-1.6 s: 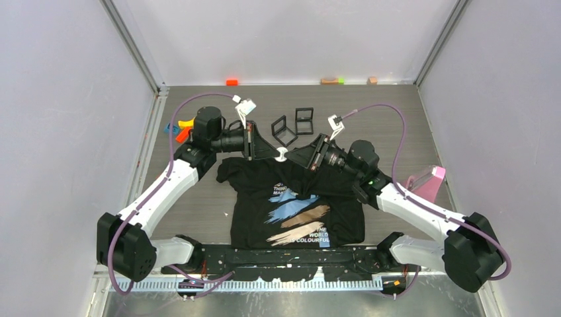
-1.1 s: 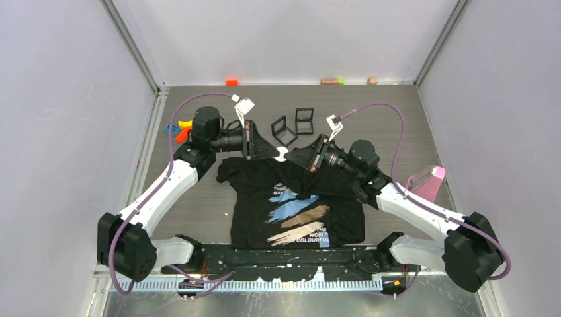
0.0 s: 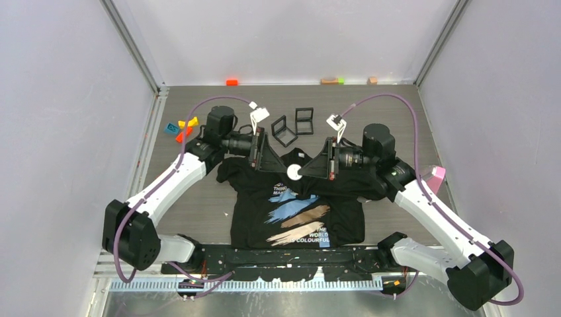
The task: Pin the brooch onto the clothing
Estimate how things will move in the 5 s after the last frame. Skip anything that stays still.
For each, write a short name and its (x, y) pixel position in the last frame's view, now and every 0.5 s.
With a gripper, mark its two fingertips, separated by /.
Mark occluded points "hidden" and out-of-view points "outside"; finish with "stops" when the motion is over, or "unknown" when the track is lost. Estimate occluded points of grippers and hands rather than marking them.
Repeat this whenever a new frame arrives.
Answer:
robot's left gripper: (283, 163)/(287, 169) (289, 170)/(290, 174) (293, 171)/(293, 174) stops
robot's right gripper: (300, 171)/(300, 171) (301, 175)/(301, 175) (300, 176)/(300, 176) (300, 174)/(300, 174) (301, 174)/(301, 174) (299, 174)/(300, 172) (299, 173)/(299, 173) (294, 173)/(294, 173) (301, 168)/(310, 164) (300, 180)/(305, 174) (297, 175)/(299, 173)

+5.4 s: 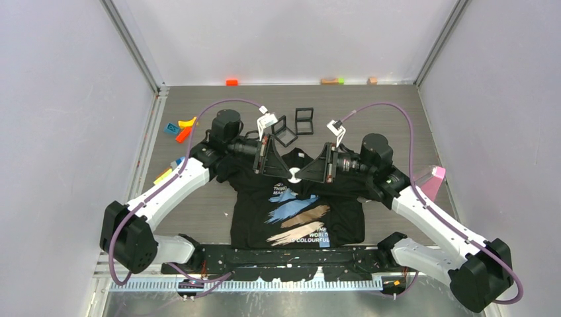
round pink brooch with white back: (294, 175) (292, 173) (293, 173) (271, 153) (268, 154) (267, 154) (264, 158) (265, 169) (266, 172) stops
robot's left gripper: (292, 175)/(292, 175) (291, 174)/(291, 174) (290, 172)/(290, 172) (269, 153)/(269, 153) (265, 154)/(266, 154) (265, 155)/(266, 155) (261, 160)/(262, 159) (264, 169)/(265, 169) (266, 177)/(267, 177) (268, 175)/(269, 175) (271, 173)/(271, 173)
robot's right gripper: (296, 175)/(297, 174) (293, 175)/(294, 175) (298, 176)/(304, 172) (300, 169)/(311, 169) (286, 183)/(296, 182) (281, 180)/(290, 177) (282, 176)/(286, 174) (285, 175)/(285, 175) (282, 175)/(282, 175) (276, 179)/(277, 179) (277, 184)/(277, 184)

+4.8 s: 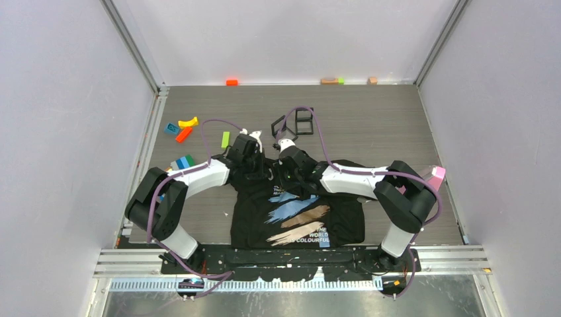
robot's right gripper: (277, 183)/(277, 183) (277, 185)/(277, 184) (275, 183)/(276, 183) (272, 182)/(272, 182) (271, 183)/(271, 183) (279, 181)/(279, 181) (287, 177)/(295, 173) (287, 174)/(294, 167) (277, 177)/(284, 171) (274, 173)/(278, 170) (272, 171)/(275, 169)

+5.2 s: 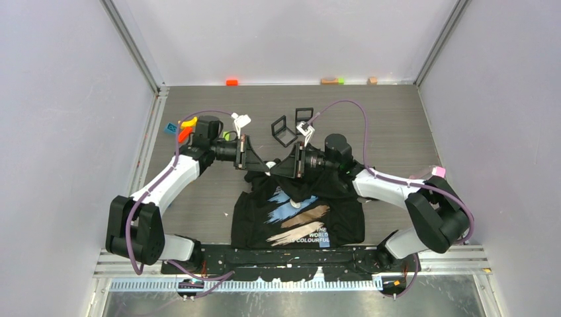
robot's left gripper: (269, 169)/(269, 169) (269, 170)/(270, 170) (269, 167)/(270, 167) (270, 166)/(270, 166) (269, 166)/(270, 166) (269, 165)/(269, 165) (268, 164)/(269, 164) (268, 163)/(268, 163) (259, 170)/(271, 172) (238, 171)/(257, 169) (240, 173)/(258, 171)
robot's right gripper: (271, 170)/(274, 169) (270, 171)/(272, 170) (272, 166)/(274, 166) (273, 165)/(274, 165) (273, 165)/(274, 164) (272, 163)/(274, 163) (272, 162)/(273, 163) (272, 161)/(273, 161) (298, 153)/(313, 155) (327, 164)/(347, 166) (324, 164)/(343, 166)

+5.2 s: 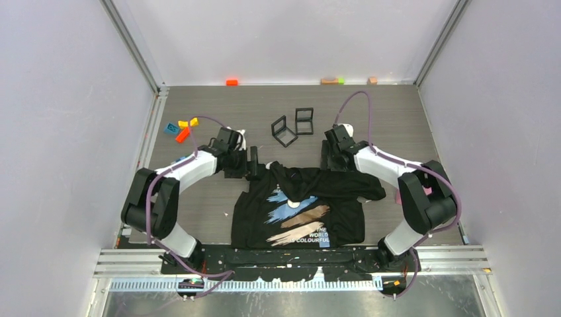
round pink brooch with white back: (270, 166) (271, 165) (269, 148) (260, 107) (252, 100) (266, 96) (262, 93) (259, 99) hidden (277, 140) (277, 140)
black printed T-shirt: (302, 205) (302, 205) (304, 184) (306, 127) (306, 137) (302, 157) (299, 113) (303, 139) (299, 183) (301, 190) (301, 190)
round yellow and grey brooch: (294, 203) (296, 201) hidden (329, 121) (342, 122) (328, 107) (334, 108) (339, 122) (321, 137) (318, 152) (318, 152)
robot's left gripper: (242, 176)/(260, 175) (258, 173)/(258, 172) (234, 135)/(235, 135) (173, 95)/(174, 95) (132, 93)/(133, 93) (185, 88)/(186, 88) (157, 90)/(158, 89) (150, 92)/(151, 92) (211, 161)/(225, 156) (232, 157)/(251, 152) (247, 167)/(267, 162)
robot's right gripper: (325, 167)/(342, 168) (334, 169)/(335, 169) (361, 126)/(361, 126) (426, 85)/(427, 85) (488, 84)/(488, 84) (412, 68)/(413, 68) (449, 70)/(450, 71) (458, 82)/(459, 82) (368, 133)/(379, 136) (356, 139)/(378, 146) (353, 151)/(375, 159)

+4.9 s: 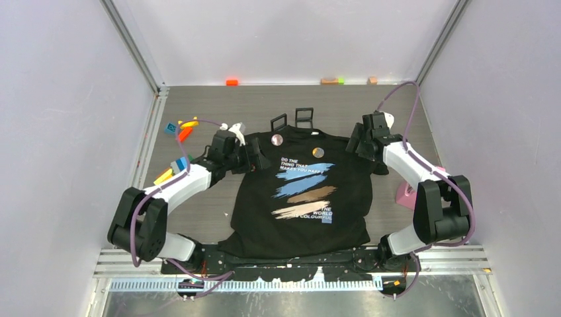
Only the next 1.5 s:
robot's left gripper: (251, 166)/(270, 162) (222, 140)/(244, 134) (188, 132)/(217, 131) (187, 133)/(216, 132)
robot's right gripper: (353, 150)/(374, 157) (363, 137)/(386, 146) (380, 136)/(405, 148) (382, 136)/(407, 148)

